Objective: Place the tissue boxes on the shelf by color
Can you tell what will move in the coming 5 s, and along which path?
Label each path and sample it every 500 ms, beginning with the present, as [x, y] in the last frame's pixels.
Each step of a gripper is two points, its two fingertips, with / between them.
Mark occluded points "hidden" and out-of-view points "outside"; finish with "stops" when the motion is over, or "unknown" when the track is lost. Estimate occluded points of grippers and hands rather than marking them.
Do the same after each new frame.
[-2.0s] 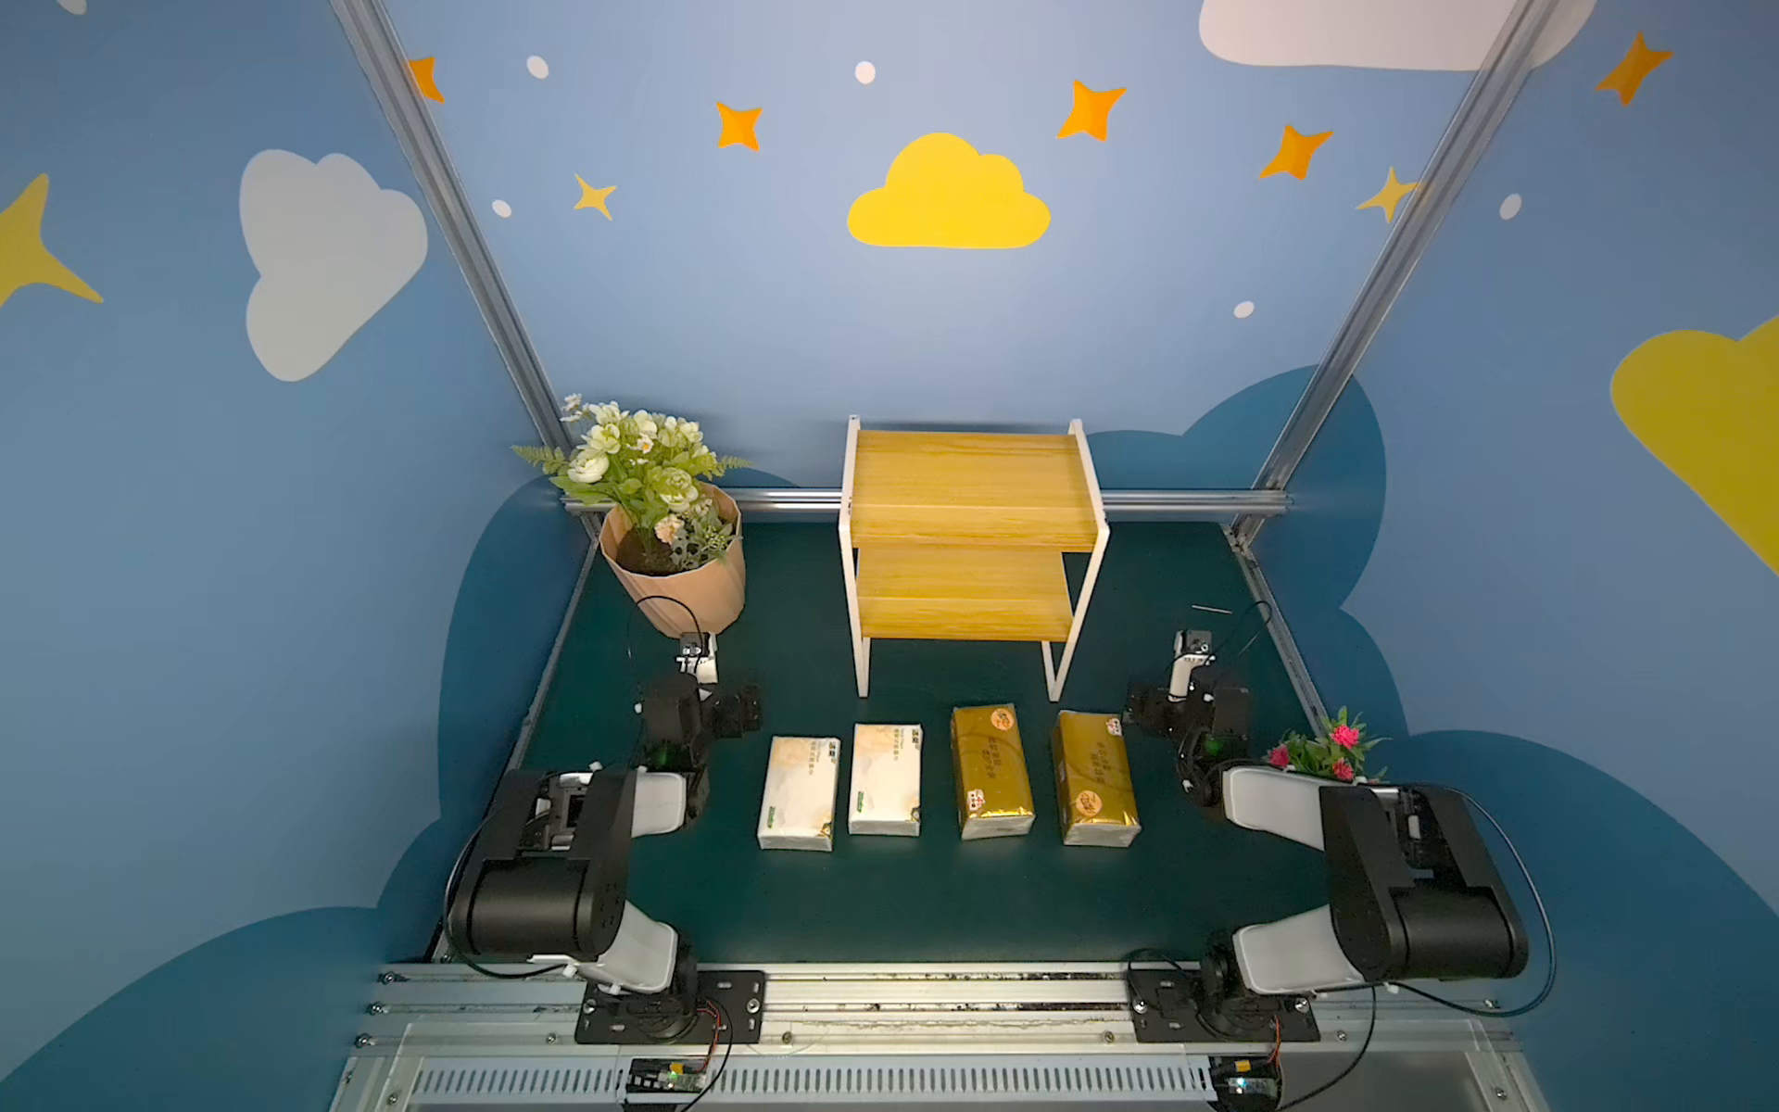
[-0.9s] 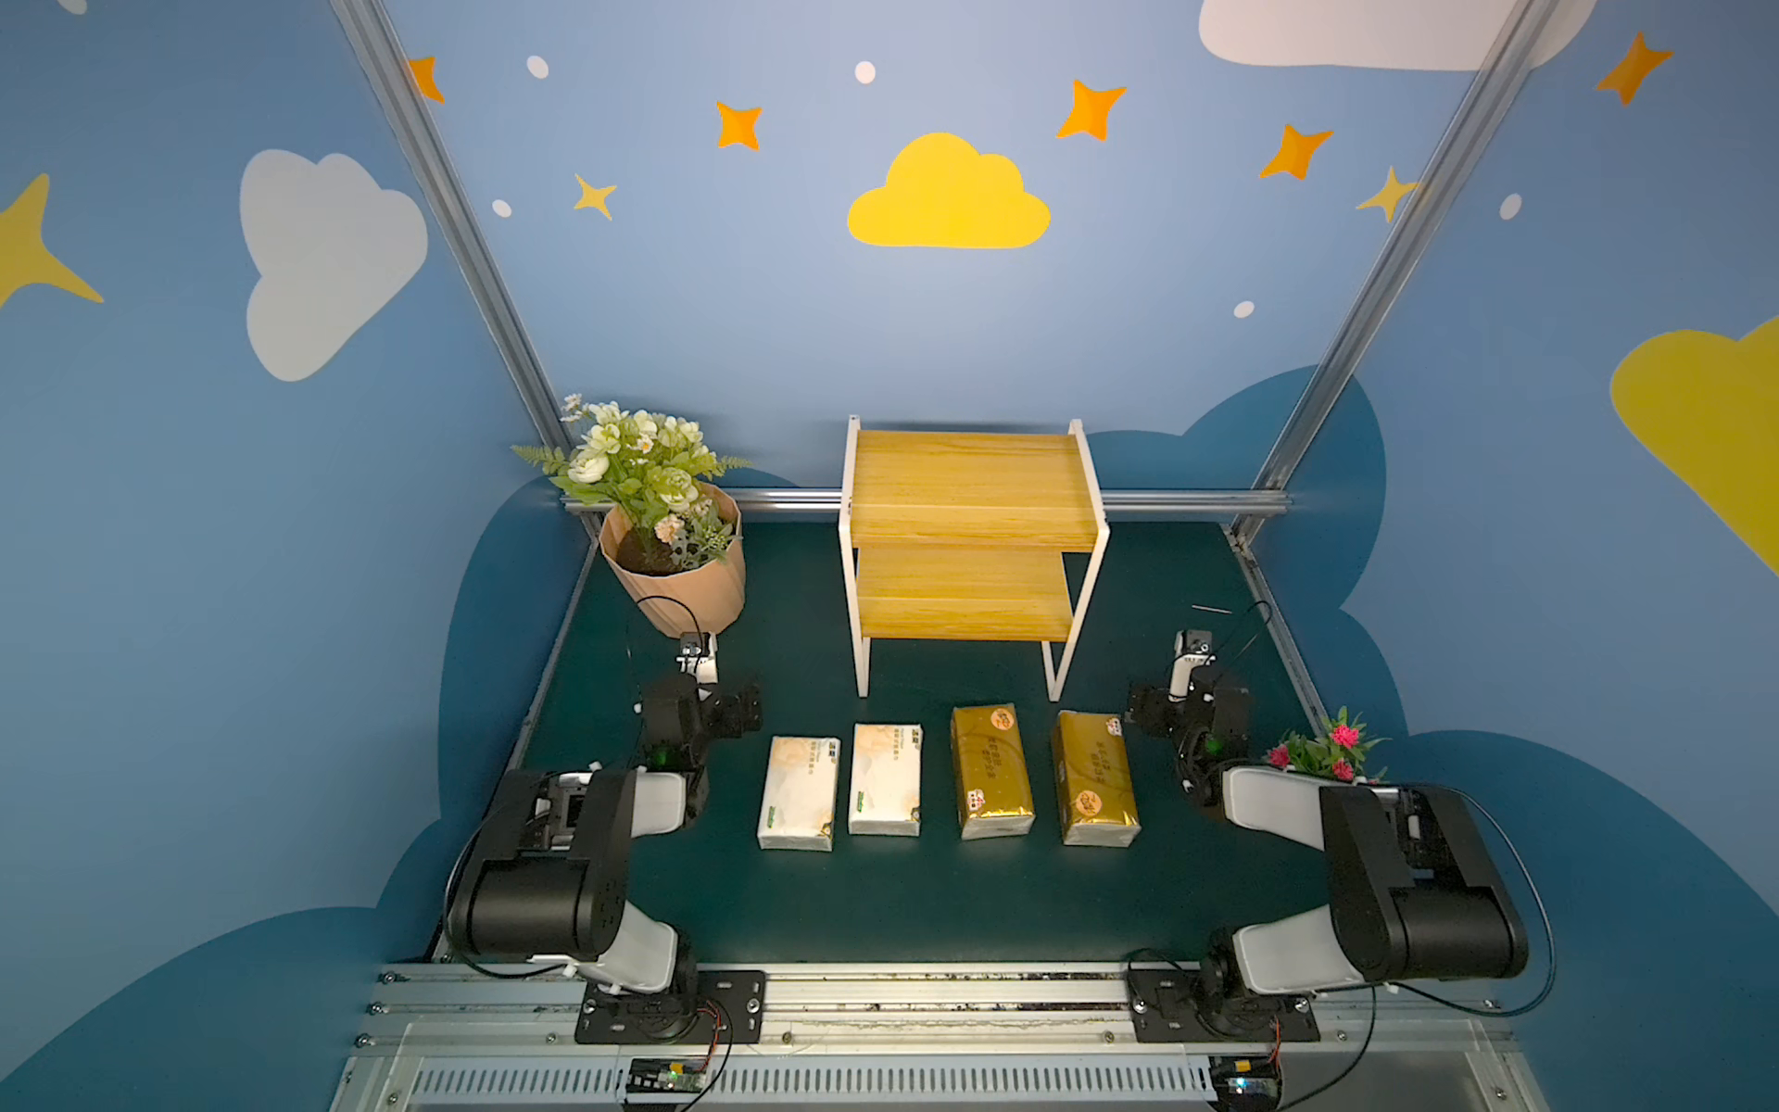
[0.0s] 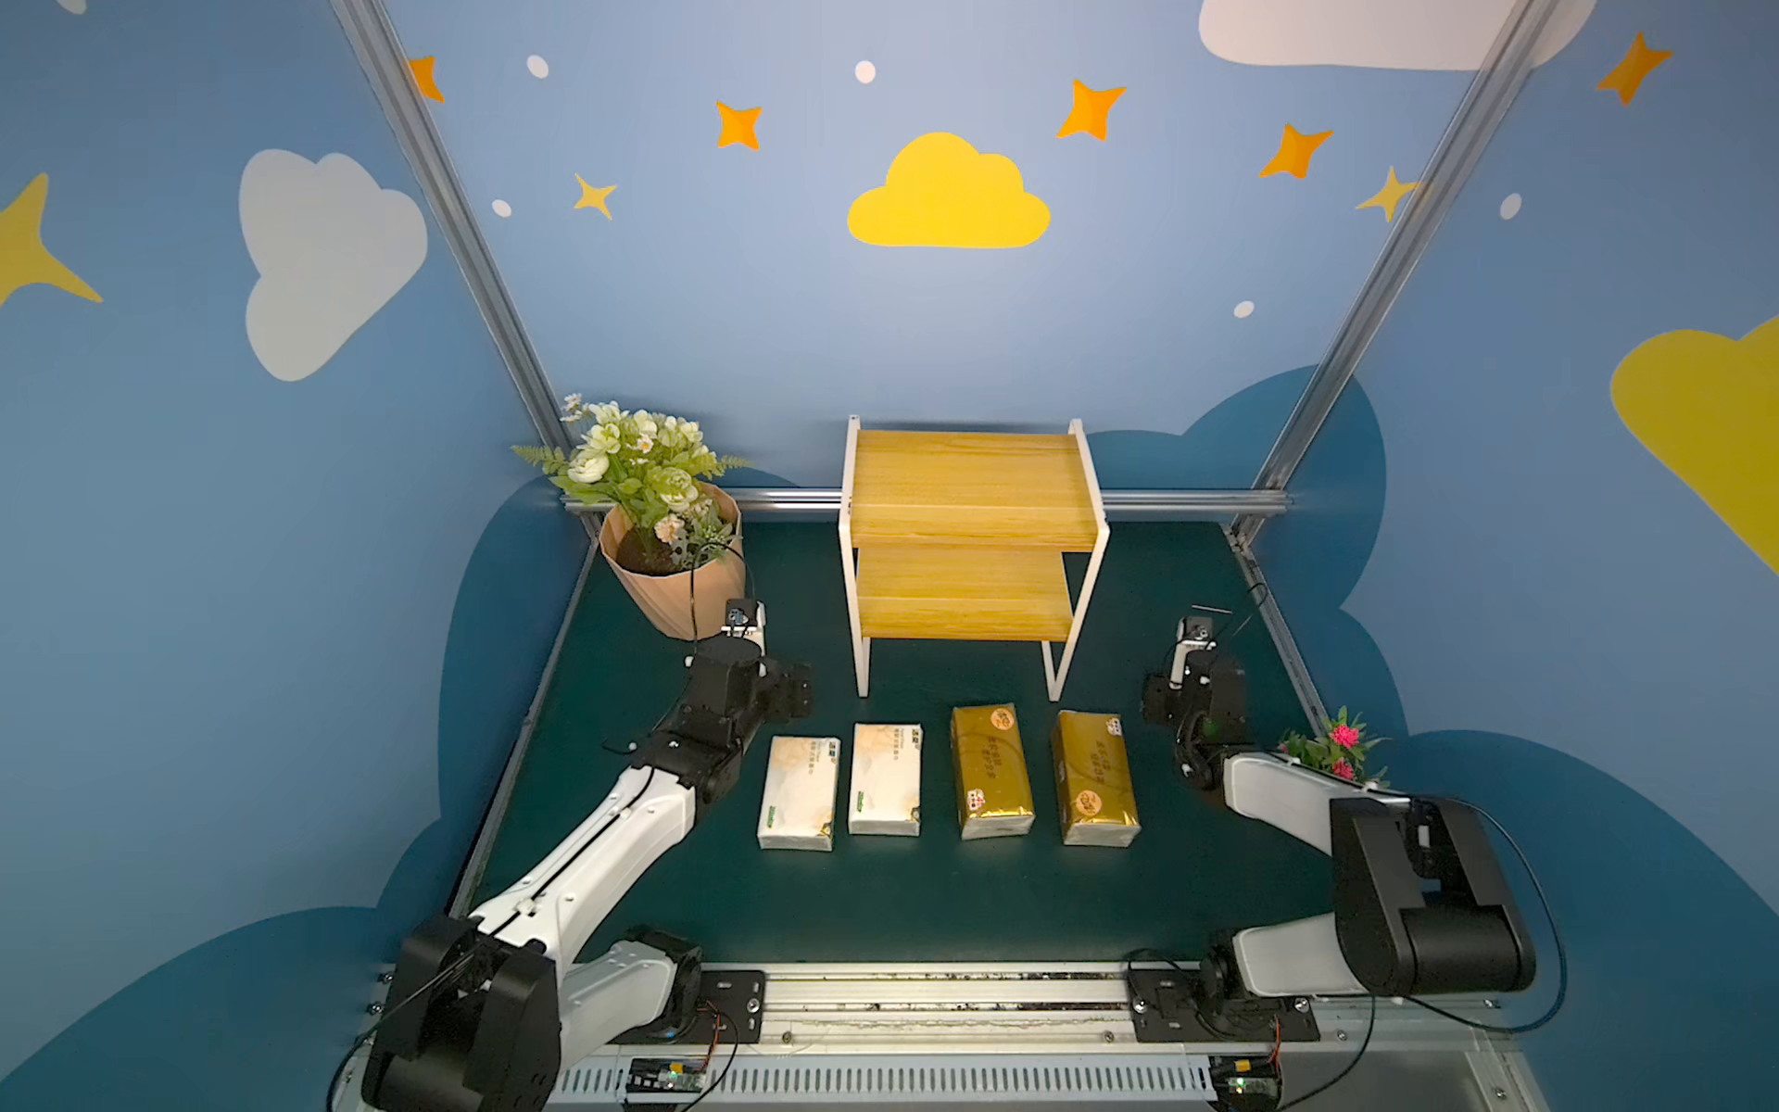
gold tissue pack: [1095, 776] [1095, 776] [1095, 776] [1095, 776] [1095, 776] [1096, 776] [1103, 784] [1099, 787] [1070, 762] [1020, 689] [1026, 614]
robot's left gripper: [728, 662]/[799, 662] [769, 699]/[839, 706] [778, 696]/[847, 703] stops
robot's right gripper: [1156, 669]/[1200, 673] [1122, 663]/[1187, 677] [1090, 739]/[1160, 757] [1070, 756]/[1138, 770] [1066, 770]/[1136, 776] [1062, 789]/[1134, 789] [1085, 803]/[1117, 805] [1102, 820]/[1135, 822] [1066, 786]/[1098, 781] [1018, 716]/[1049, 709] [1016, 636]/[1047, 632]

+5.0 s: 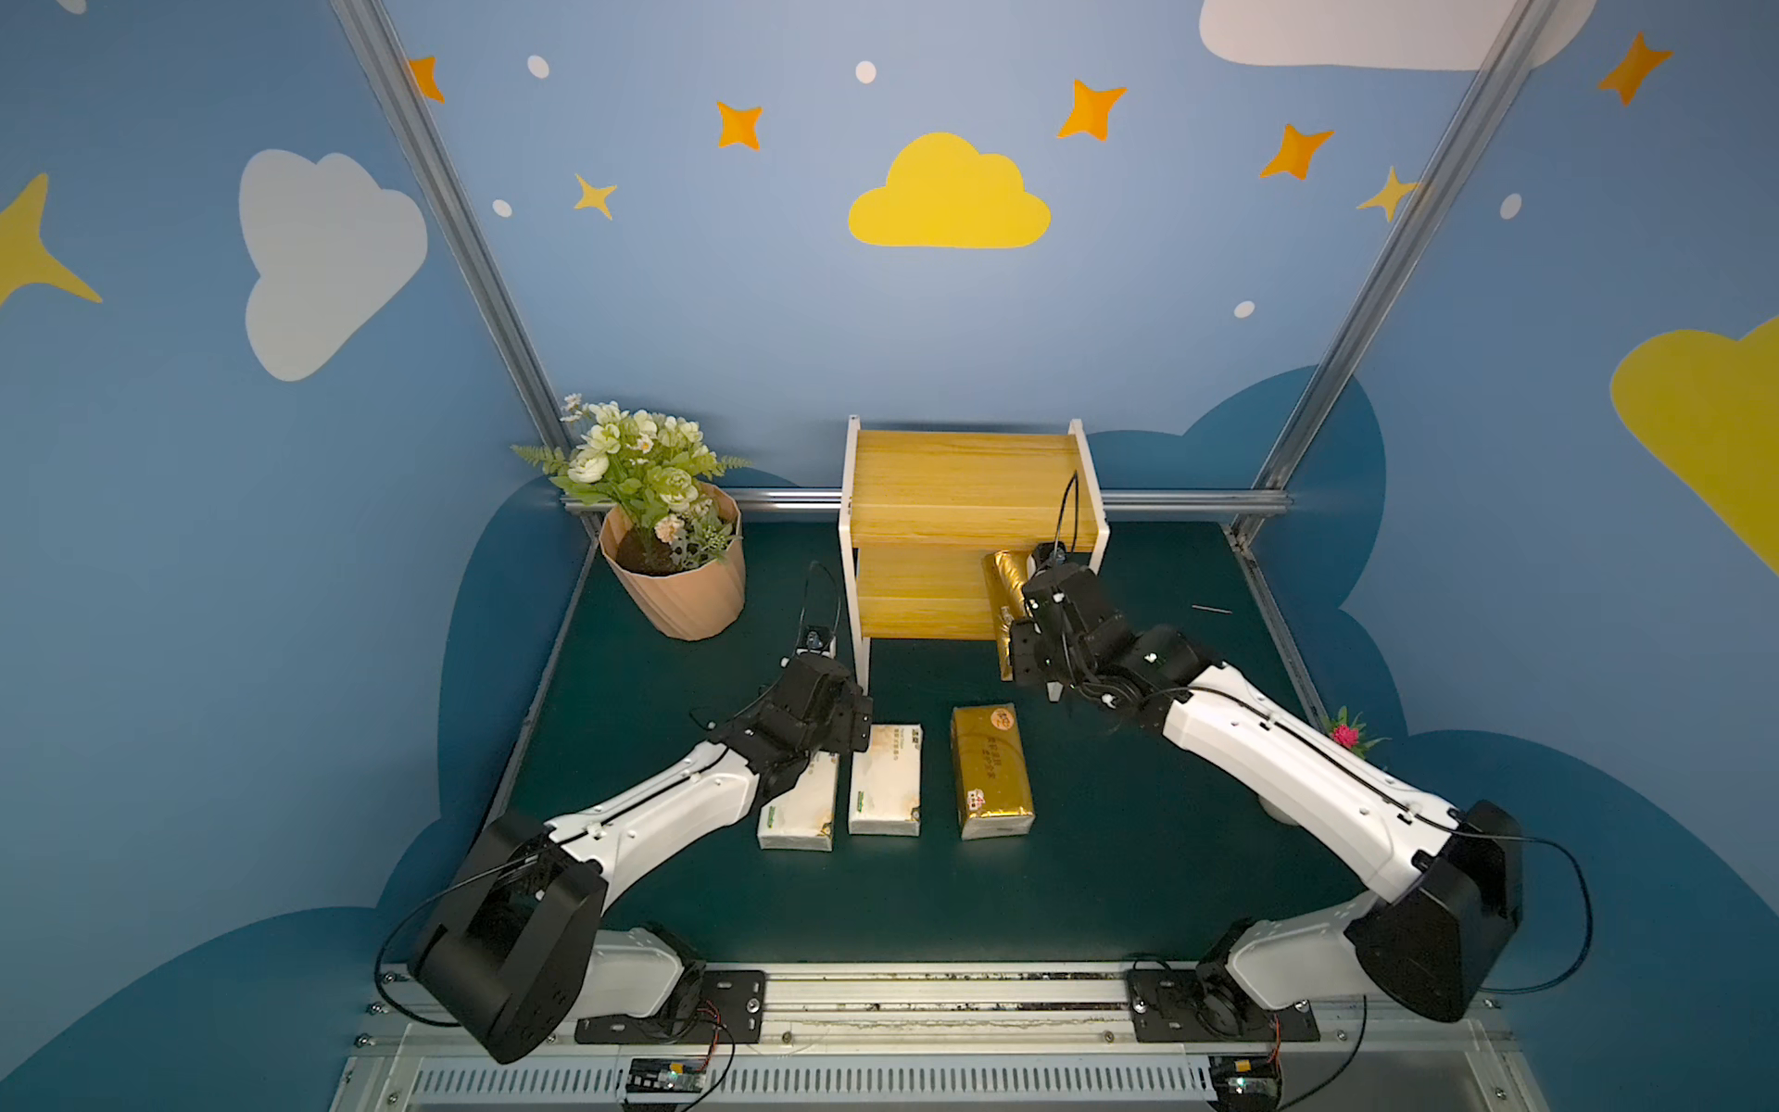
gold tissue pack: [1026, 614] [1020, 603] [1026, 620] [1014, 645] [1012, 656] [1009, 659] [1023, 655] [1036, 629] [1027, 610] [1022, 602] [1020, 595]
robot's left gripper: [790, 695]/[857, 702] [786, 694]/[854, 701] [785, 690]/[854, 697] [830, 669]/[896, 684] [849, 662]/[911, 678] [840, 673]/[903, 686] [849, 681]/[911, 696] stops
robot's right gripper: [1016, 636]/[1047, 632] [1011, 627]/[1042, 625] [1014, 644]/[1044, 643] [1005, 669]/[1034, 668] [1007, 677]/[1037, 674] [1003, 677]/[1033, 669] [1009, 678]/[1040, 674] [1023, 651]/[1055, 650] [1005, 628]/[1051, 626] [999, 620]/[1052, 619] [997, 600]/[1057, 602]

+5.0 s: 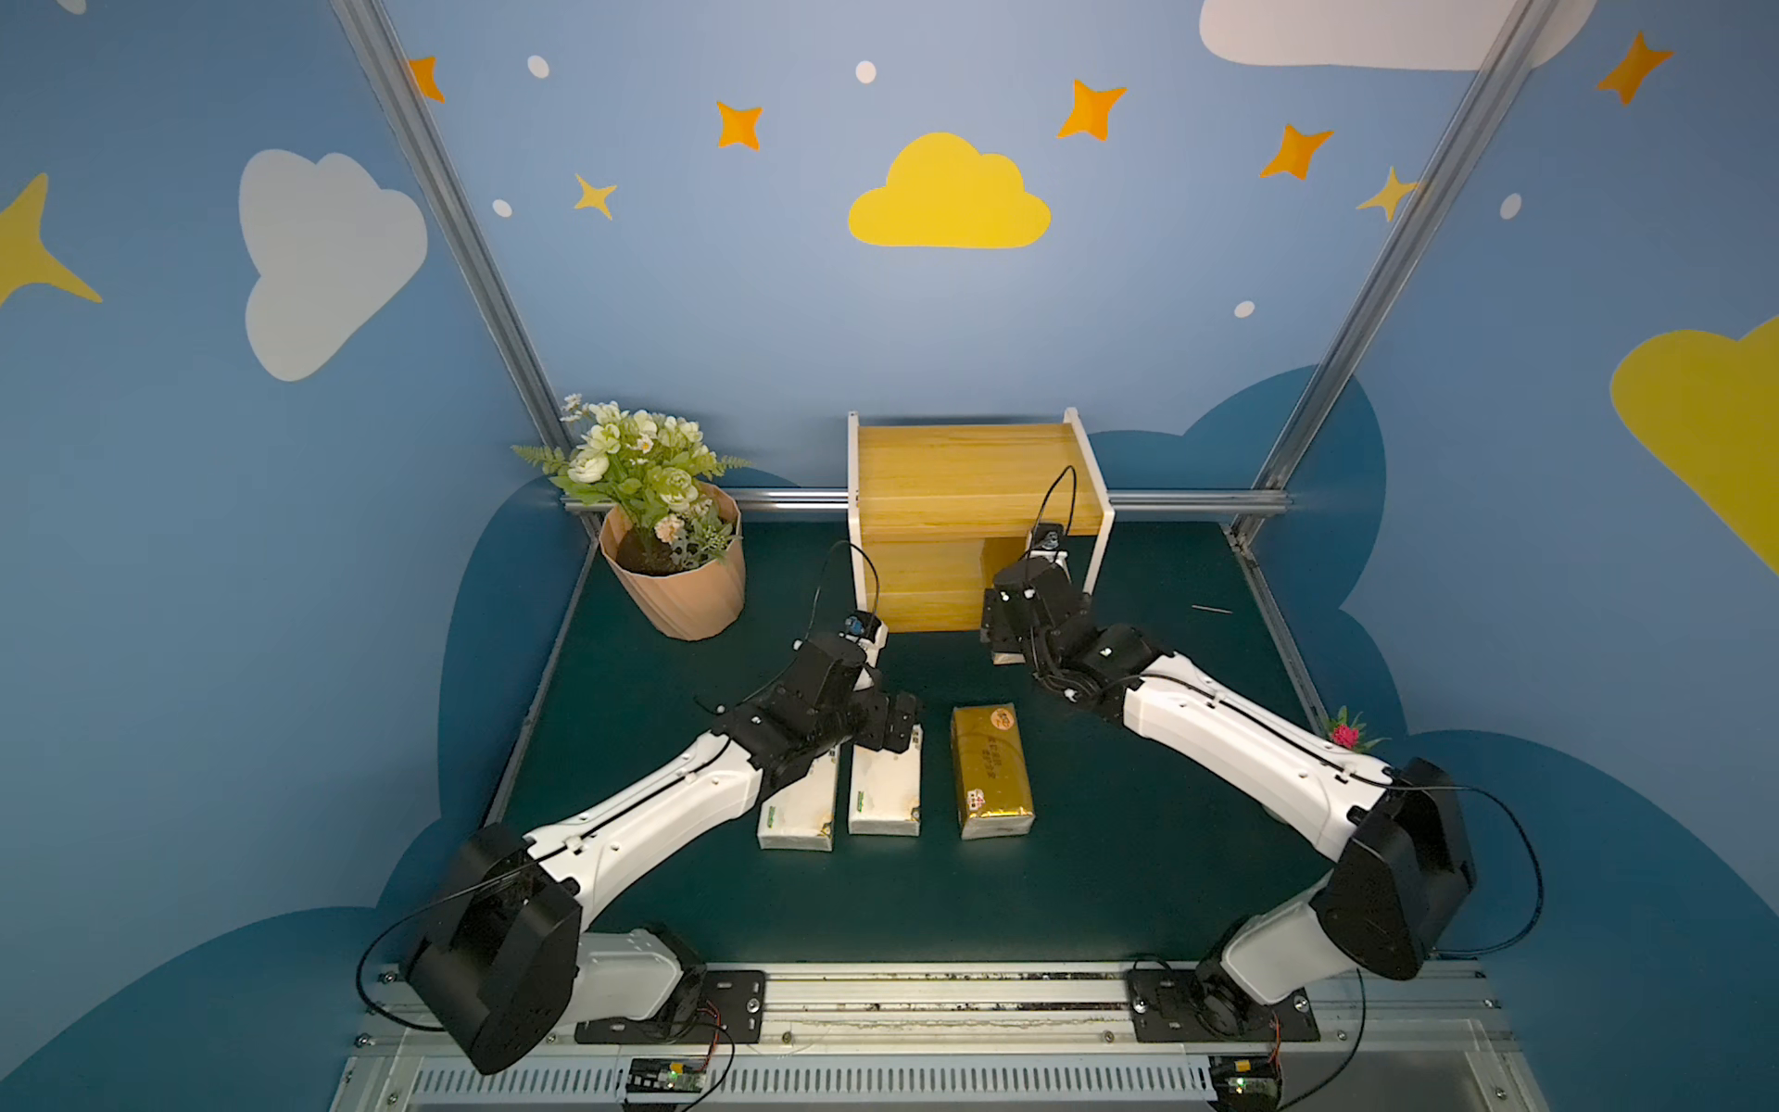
robot's left gripper: [850, 683]/[915, 701] [851, 684]/[915, 702] [851, 683]/[915, 701] [845, 681]/[909, 697] [822, 689]/[889, 702] [814, 695]/[881, 707] [817, 702]/[884, 715] [859, 713]/[922, 731] [921, 747]/[988, 767] [954, 788]/[1025, 809] [939, 794]/[1012, 808]
robot's right gripper: [997, 596]/[1057, 599] [998, 573]/[1060, 578] [1012, 585]/[1072, 591] [1063, 629]/[1066, 630] [1038, 661]/[1040, 661] [1033, 651]/[1036, 652] [1027, 618]/[1030, 619] [1035, 609]/[1060, 616] [1051, 654]/[1099, 659] [1065, 684]/[1126, 685] [1067, 700]/[1134, 698]

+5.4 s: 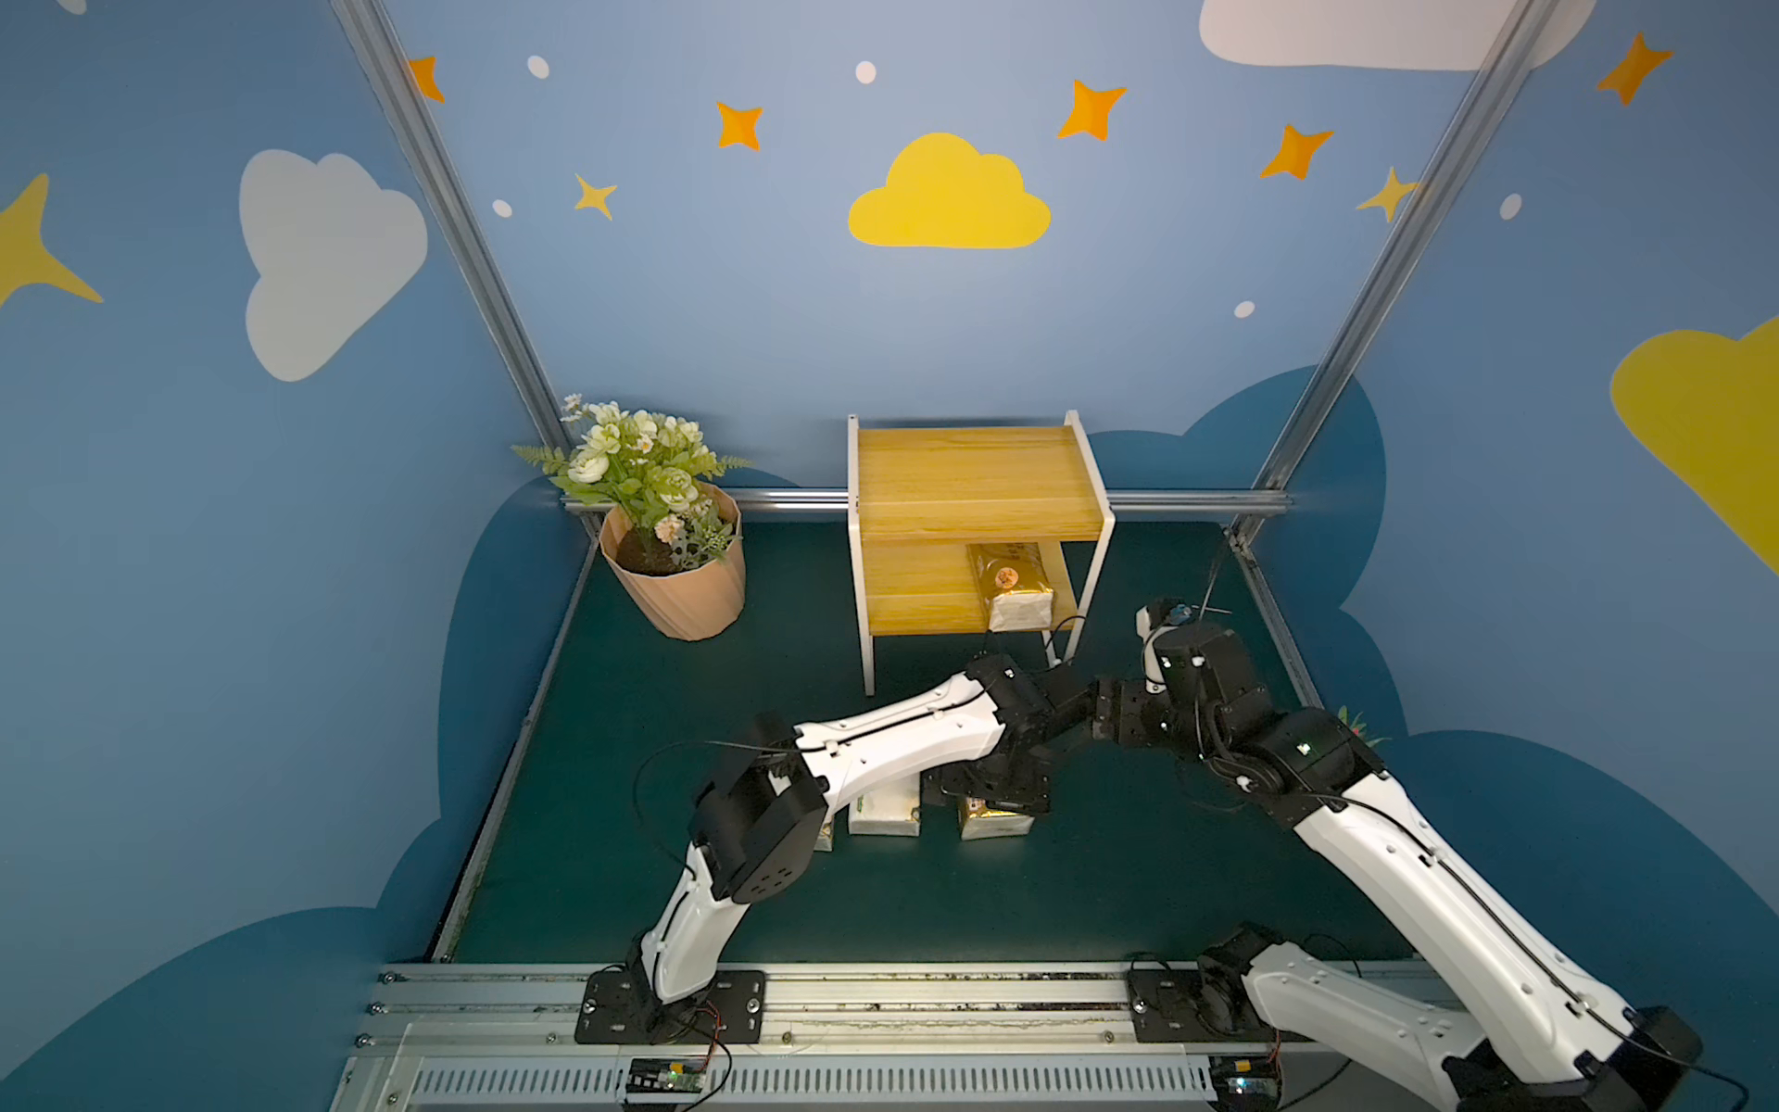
robot's left gripper: [946, 794]/[1020, 804] [963, 787]/[1034, 782] [962, 796]/[1030, 781] [968, 809]/[1036, 792] [975, 837]/[1045, 824] [963, 831]/[1032, 816] [976, 815]/[1044, 799] [976, 813]/[1042, 795] [958, 825]/[1021, 802] [944, 807]/[1015, 788] [975, 794]/[1038, 763]
robot's right gripper: [1083, 696]/[1152, 695] [1091, 693]/[1161, 693] [1096, 702]/[1165, 702] [1101, 708]/[1169, 711] [1126, 680]/[1196, 704] [1123, 676]/[1190, 701] [1116, 673]/[1183, 694] [1107, 672]/[1174, 688] [1095, 674]/[1160, 686] [1100, 673]/[1168, 683] [1132, 664]/[1210, 676]

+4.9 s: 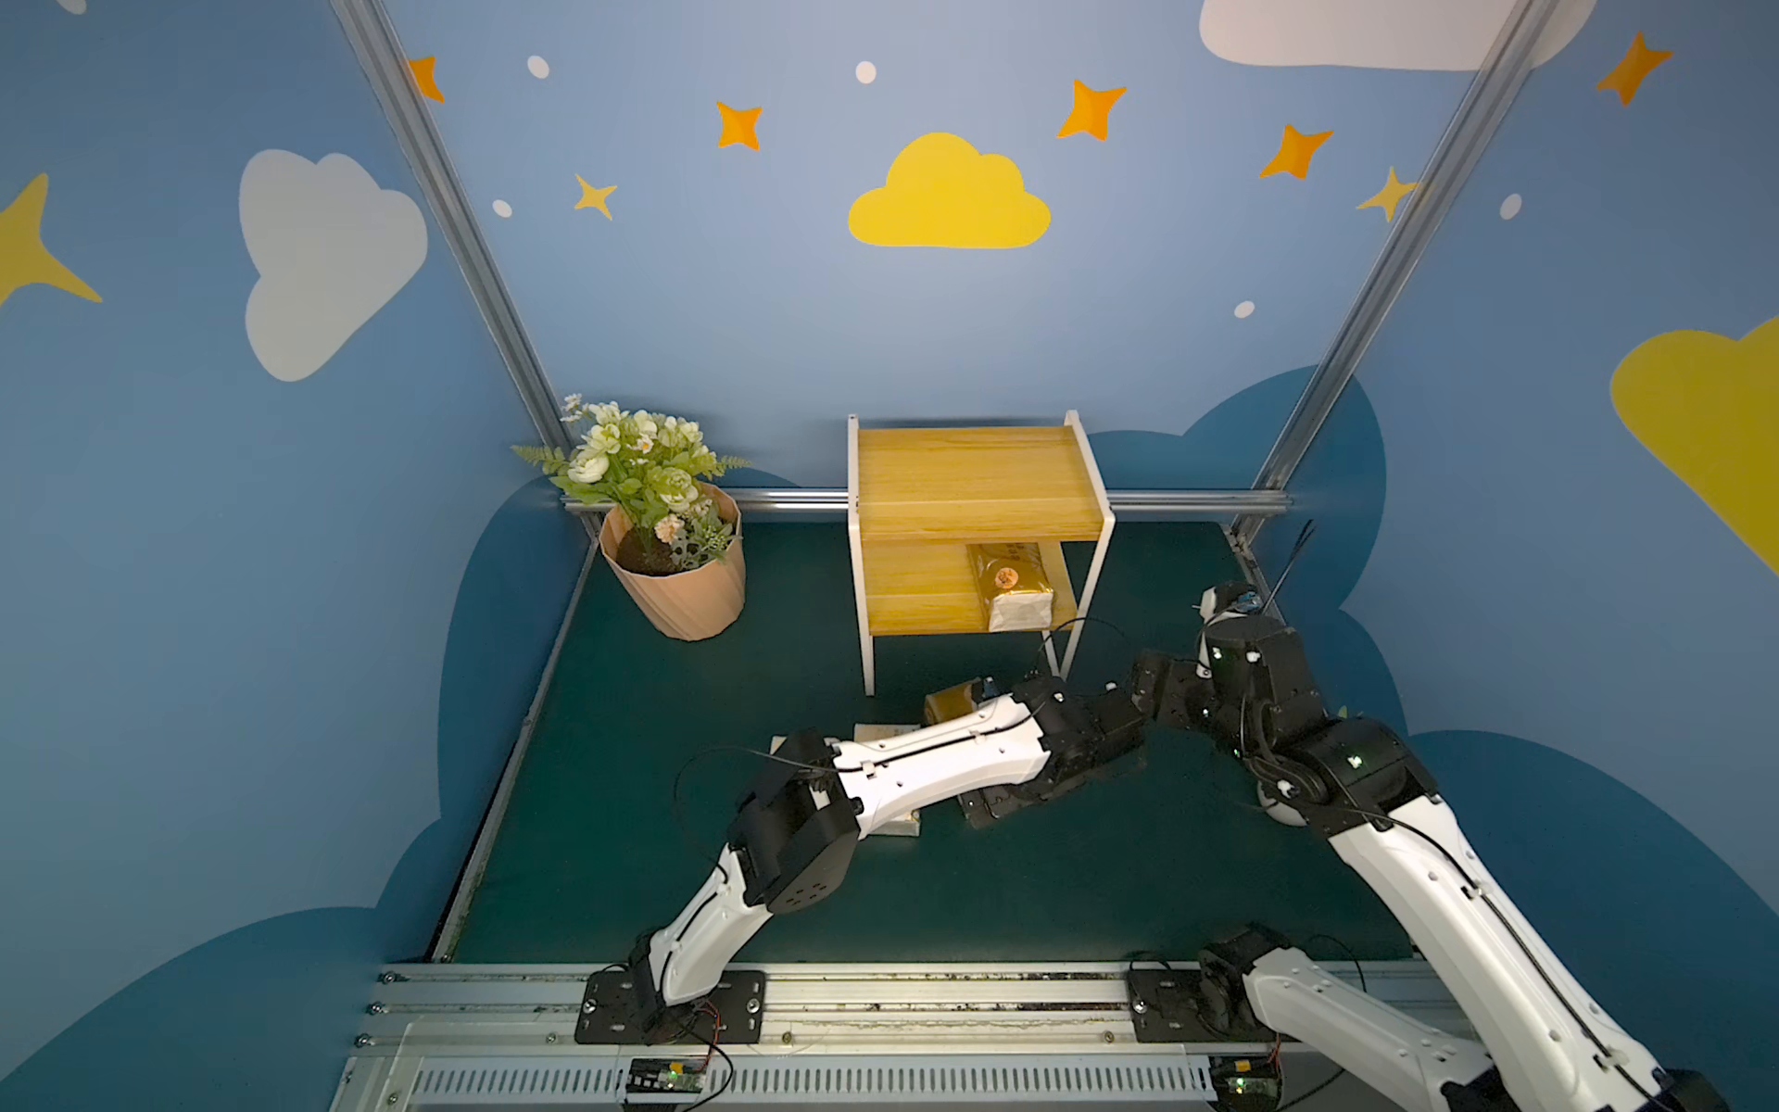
robot's left gripper: [972, 794]/[1038, 768] [979, 804]/[1033, 762] [969, 800]/[1026, 764] [961, 795]/[1023, 766] [950, 776]/[1011, 748] [958, 776]/[1019, 751] [957, 771]/[1020, 751] [957, 775]/[1022, 757] [962, 782]/[1002, 769] [954, 788]/[990, 781] [944, 778]/[985, 776]

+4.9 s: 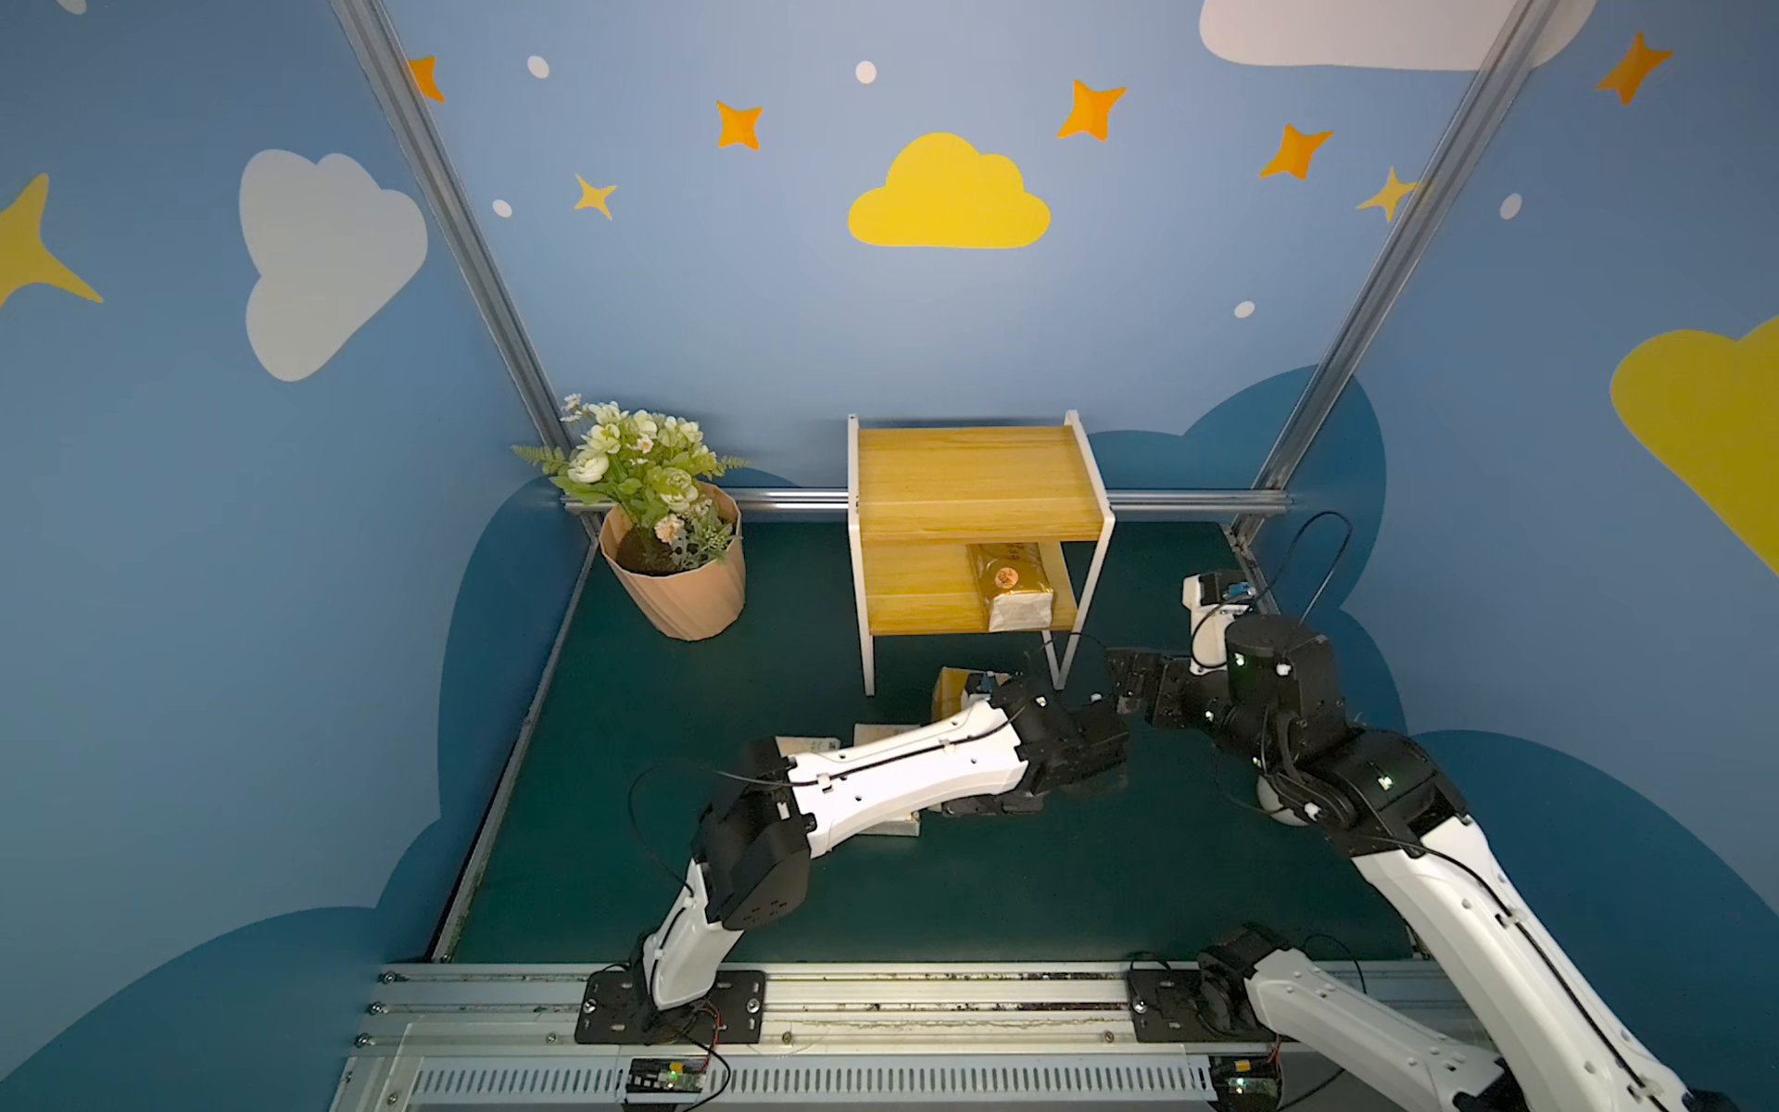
gold tissue pack: [978, 737] [970, 703] [946, 652] [945, 609] [954, 593] [959, 594] [960, 593] [957, 587] [961, 580] stops
robot's left gripper: [946, 782]/[987, 781] [937, 749]/[979, 745] [905, 692]/[944, 684] [911, 644]/[949, 638] [926, 624]/[964, 619] [922, 633]/[959, 631] [919, 630]/[957, 629] [913, 614]/[952, 611] [919, 604]/[956, 602] [908, 605]/[969, 600] [902, 597]/[972, 590]
robot's right gripper: [1107, 655]/[1184, 656] [1117, 640]/[1197, 639] [1127, 619]/[1211, 616] [1127, 617]/[1213, 613] [1131, 618]/[1217, 613] [1131, 624]/[1216, 619] [1133, 627]/[1219, 622] stops

